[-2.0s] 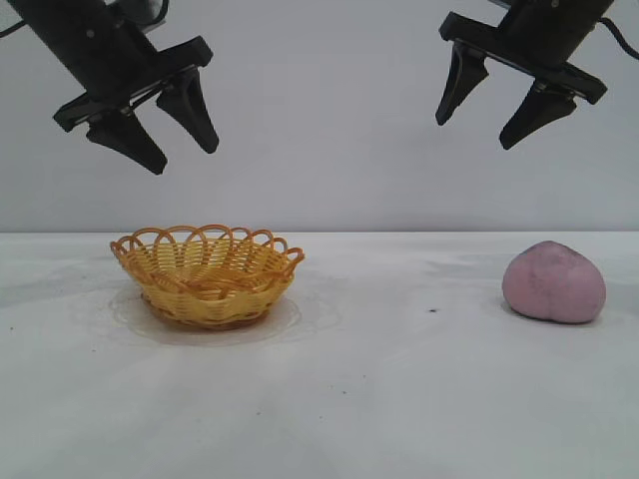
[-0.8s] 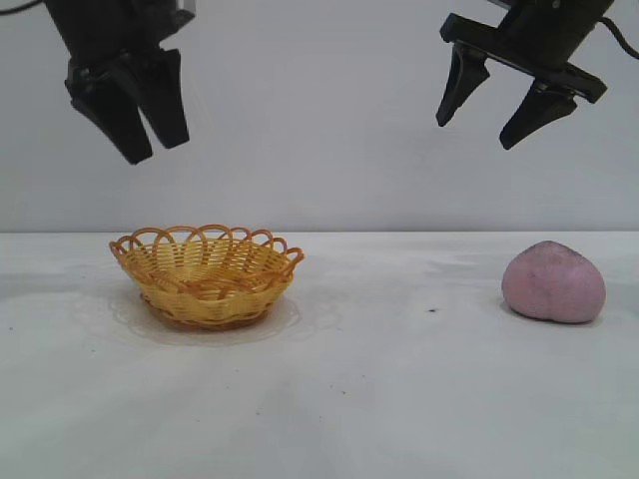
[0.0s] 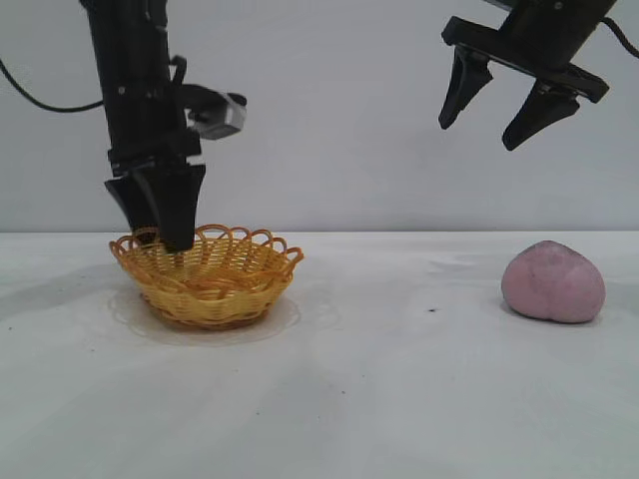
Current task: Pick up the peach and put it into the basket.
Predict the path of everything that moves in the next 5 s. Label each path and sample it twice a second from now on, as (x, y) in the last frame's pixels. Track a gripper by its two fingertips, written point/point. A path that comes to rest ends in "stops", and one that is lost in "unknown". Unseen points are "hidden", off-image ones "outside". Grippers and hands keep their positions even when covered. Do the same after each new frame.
yellow wicker basket: (207, 276) (215, 261) (264, 203) (314, 166) (350, 214) (342, 260) (340, 280) stops
left gripper: (151, 251)/(180, 249) (163, 248)/(174, 248) (186, 190)/(197, 185) (218, 174)/(231, 164) (245, 240)/(255, 229) (240, 289)/(256, 273) (216, 301)/(279, 254) (173, 286)/(268, 239) (78, 230)/(148, 214) (8, 212)/(16, 201) outside

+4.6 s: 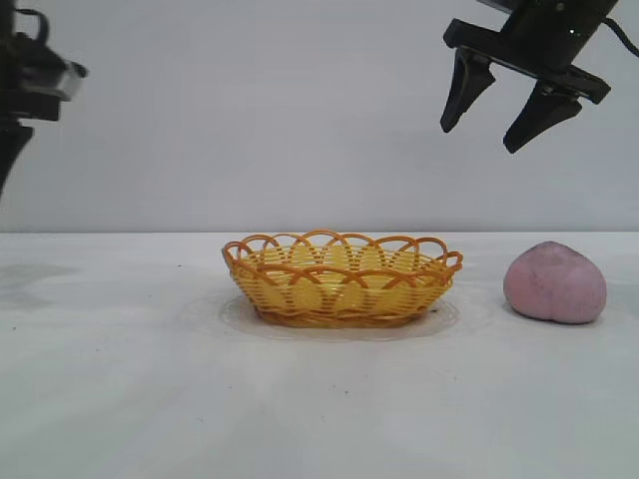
right gripper: (445, 132)/(510, 153) (445, 132)/(510, 153) (444, 132)/(510, 153) (444, 132)/(510, 153) (445, 133)/(511, 153) (447, 136)/(513, 155) (451, 140)/(515, 158) (488, 141)/(554, 161) (528, 142)/(596, 164) (542, 207)/(596, 220) (559, 270)/(593, 270)

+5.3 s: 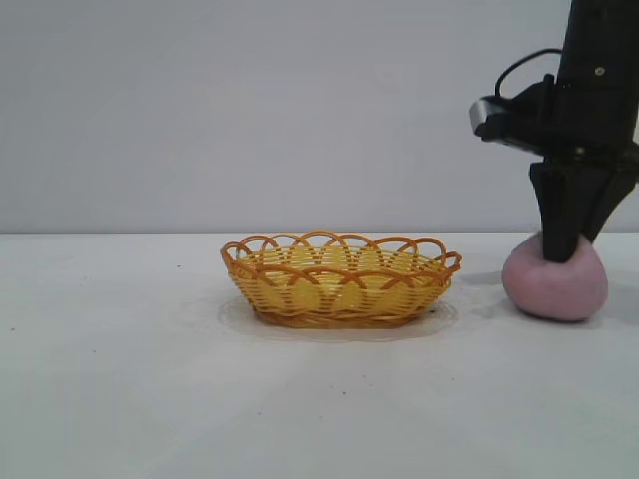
pink peach: (554, 276) (438, 176) (336, 202) (340, 228) (344, 255) (346, 267) stops
right gripper: (557, 260)/(579, 257) (443, 159)/(463, 156) (342, 181)/(365, 177) (370, 174)/(408, 173) (399, 168)/(451, 168) (493, 166)/(554, 158) (573, 135)/(618, 130) outside outside outside outside

